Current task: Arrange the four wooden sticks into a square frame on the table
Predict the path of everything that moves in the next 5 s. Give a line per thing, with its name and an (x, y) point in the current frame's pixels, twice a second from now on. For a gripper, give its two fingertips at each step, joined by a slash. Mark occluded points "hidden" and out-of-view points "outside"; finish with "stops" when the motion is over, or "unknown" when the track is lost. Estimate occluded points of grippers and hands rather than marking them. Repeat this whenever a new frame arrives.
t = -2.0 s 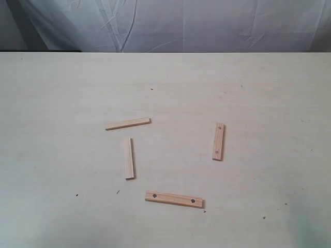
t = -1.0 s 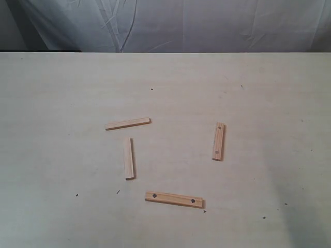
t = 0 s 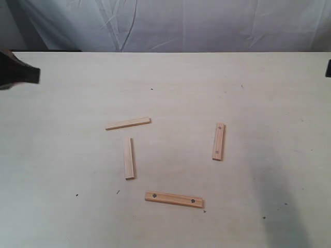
plain thin wooden stick: (128, 123) (132, 123) (135, 122) (139, 122) (148, 121) (151, 120) (151, 120) (154, 120) (163, 120) (173, 119) (181, 115)
wooden stick with two dots: (219, 142) (219, 142) (219, 142) (219, 142) (219, 142) (219, 142) (213, 134) (202, 123) (194, 126) (189, 127) (196, 125)
robot's left gripper: (37, 79)/(38, 80) (87, 120)/(87, 120) (105, 125)/(105, 125) (117, 123)/(118, 123) (130, 120)/(130, 120) (68, 72)/(68, 72) (29, 50)/(29, 50) (29, 49)/(29, 49) (29, 48)/(29, 48) (29, 50)/(29, 50) (29, 54)/(29, 54)
robot's right gripper: outside (243, 108)/(243, 108) (229, 132)/(229, 132) (221, 132)/(239, 135) (216, 141)/(234, 144) (208, 128)/(227, 131) (212, 145)/(225, 146) (171, 121)/(181, 122) (164, 133)/(173, 133) (186, 130)/(195, 129) (189, 127)/(205, 126)

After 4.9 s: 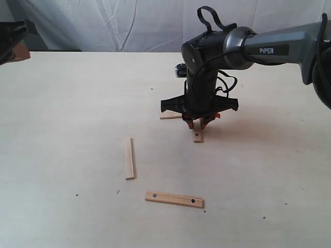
plain pale wooden stick: (129, 159) (129, 159) (131, 158) (133, 157) (141, 147) (163, 123) (168, 122) (168, 122) (168, 123) (167, 126) (167, 126)
robot's left gripper: (29, 54)/(29, 54) (26, 51)/(27, 51) (26, 53)/(26, 53) (27, 51)/(27, 51) (27, 51)/(27, 51) (26, 51)/(27, 51) (26, 50)/(26, 50) (27, 50)/(27, 50) (27, 49)/(27, 49) (59, 54)/(59, 54) (164, 145)/(164, 146)
robot's right gripper: (191, 127)/(203, 126) (156, 130)/(174, 128) (126, 158)/(146, 155) (122, 161)/(141, 158) (138, 144)/(147, 143) (158, 125)/(167, 126) (164, 123)/(173, 123) (163, 123)/(173, 123) (159, 124)/(178, 124) (196, 93)/(199, 93) (294, 93)/(295, 93)

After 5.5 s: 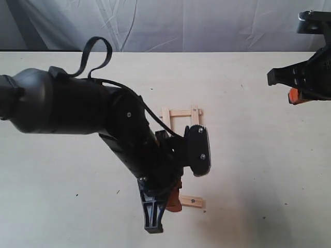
wooden stick with two dark dots: (174, 199) (176, 192) (179, 184) (184, 144) (186, 128) (185, 134) stops
robot's left gripper: (180, 191)/(179, 214) (181, 192)/(179, 214) (176, 199)/(174, 211) (200, 112)/(200, 123) (187, 130)/(187, 139) (185, 126)/(186, 144) (90, 53)/(90, 53) outside stops
robot's right gripper: (291, 100)/(291, 100) (286, 100)/(286, 100) (286, 99)/(286, 99) (285, 94)/(285, 94) (283, 93)/(284, 93) (272, 90)/(292, 92) (329, 88)/(330, 88) outside outside outside outside

